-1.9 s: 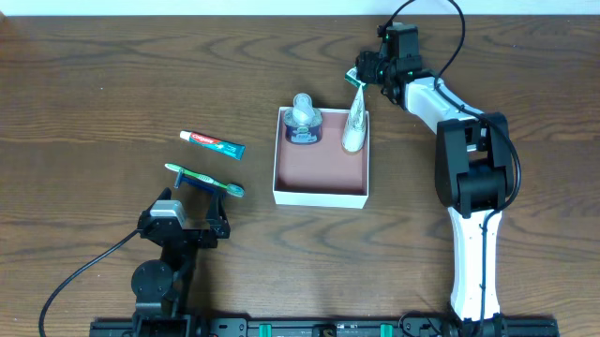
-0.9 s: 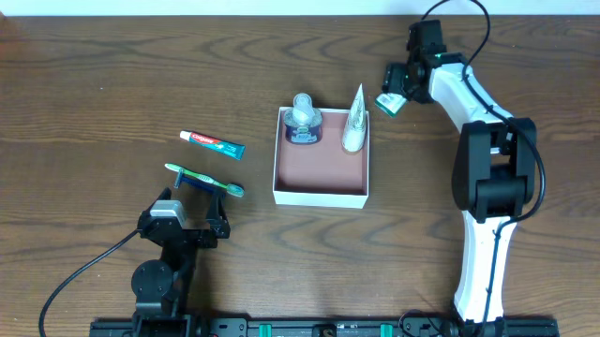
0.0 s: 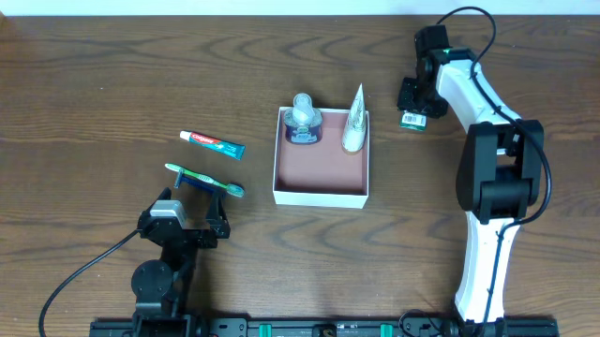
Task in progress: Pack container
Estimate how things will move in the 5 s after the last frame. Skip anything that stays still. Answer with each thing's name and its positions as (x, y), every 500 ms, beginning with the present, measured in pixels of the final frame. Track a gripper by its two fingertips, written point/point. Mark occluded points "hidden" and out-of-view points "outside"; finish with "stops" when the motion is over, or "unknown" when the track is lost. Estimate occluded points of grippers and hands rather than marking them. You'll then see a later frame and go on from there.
green and white soap box: (414, 115) (413, 106) (362, 108) (320, 129) (316, 166) (312, 171) (308, 167) (302, 167) (300, 171) (302, 173) hidden
robot's right gripper: (405, 110)/(423, 114) (401, 97)/(420, 100) (366, 68)/(387, 64) (294, 121)/(313, 108) (299, 166)/(316, 154) (292, 169)/(309, 158) (295, 162)/(314, 156) (288, 164)/(308, 162) (288, 163)/(311, 162) (283, 162)/(315, 160) (281, 172)/(313, 166)

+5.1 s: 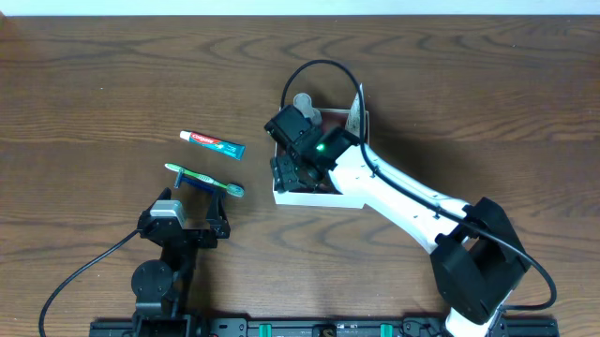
robot's left gripper: (170, 190)/(216, 189) (170, 190)/(216, 189) (170, 190)/(216, 189) (170, 190)/(216, 189) (170, 190)/(216, 189) (170, 190)/(216, 189) (170, 190)/(216, 189) (170, 190)/(216, 189) (170, 190)/(216, 189) (160, 202)/(204, 189) (171, 165)/(215, 150)
robot's right gripper: (281, 179)/(314, 171) (316, 186)/(335, 180) (349, 187)/(350, 187) (354, 179)/(354, 179) (368, 180)/(369, 180) (367, 177)/(368, 177) (378, 156)/(407, 158) (482, 142)/(532, 171) (519, 144)/(564, 182) stops

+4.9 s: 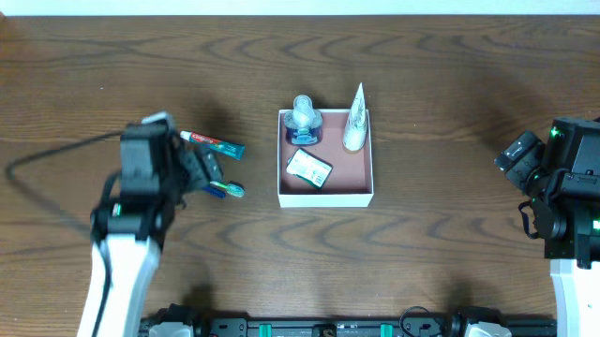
green toothbrush: (205, 180) (205, 180) (205, 180) (204, 182) (205, 182) (205, 182) (205, 182) (204, 183) (208, 179) (212, 175) (217, 168)
robot's left gripper: (165, 166)/(211, 150) (186, 177)/(222, 162) (191, 201)/(217, 174) (195, 214)/(219, 187) (195, 200)/(218, 175) (194, 188)/(219, 165) (193, 180)/(219, 159) (192, 174)/(219, 154) stops

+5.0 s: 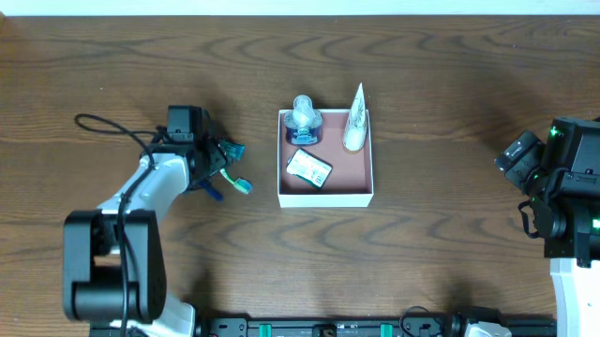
green toothbrush: (217, 168) (217, 168) (214, 173) (212, 175) (210, 166) (244, 138) (305, 133) (326, 169) hidden hidden hidden
blue razor: (202, 183) (191, 187) (191, 190) (191, 191) (190, 192) (188, 191) hidden (188, 191) stops
robot's left gripper: (193, 175)/(220, 156) (191, 175)/(219, 156) (196, 187)/(220, 171) (205, 186)/(214, 180) (219, 184)/(220, 183) (224, 135)/(225, 135) (318, 159)/(319, 160) (324, 178)/(324, 179) (323, 163)/(324, 181) (321, 132)/(329, 152) (183, 118)/(215, 115)

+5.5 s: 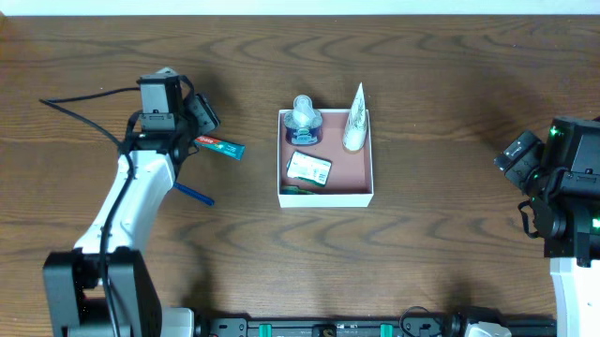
Colgate toothpaste tube: (213, 144) (213, 144) (213, 144) (212, 147) (207, 153) (207, 153) (211, 159) (237, 134) (295, 154) hidden (334, 182)
robot's left gripper: (183, 120)/(207, 106) (194, 147)/(215, 124) (197, 153)/(218, 128) (200, 151)/(211, 139) (198, 171)/(215, 159) (203, 156)/(213, 152) (210, 162)/(212, 161) (229, 121)/(230, 121) (301, 151)/(301, 152) (331, 176)/(331, 180) (336, 148)/(339, 185)

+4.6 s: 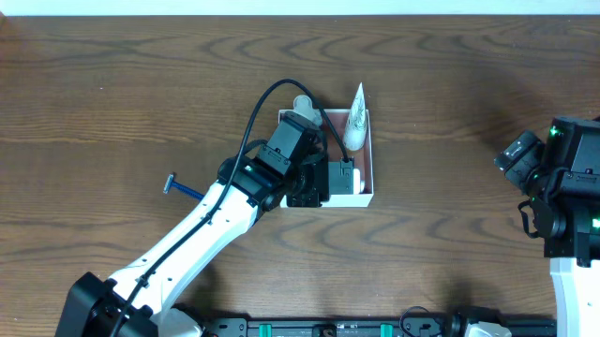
robot's left gripper: (331, 167)/(332, 188) (332, 140)/(341, 185) (197, 156)/(249, 151) (182, 198)/(212, 168) (193, 206)/(212, 173) (186, 208)/(202, 174) (187, 212)/(204, 179) (189, 210)/(205, 180) (193, 210)/(201, 199) (197, 207)/(198, 205) (212, 201)/(213, 200)

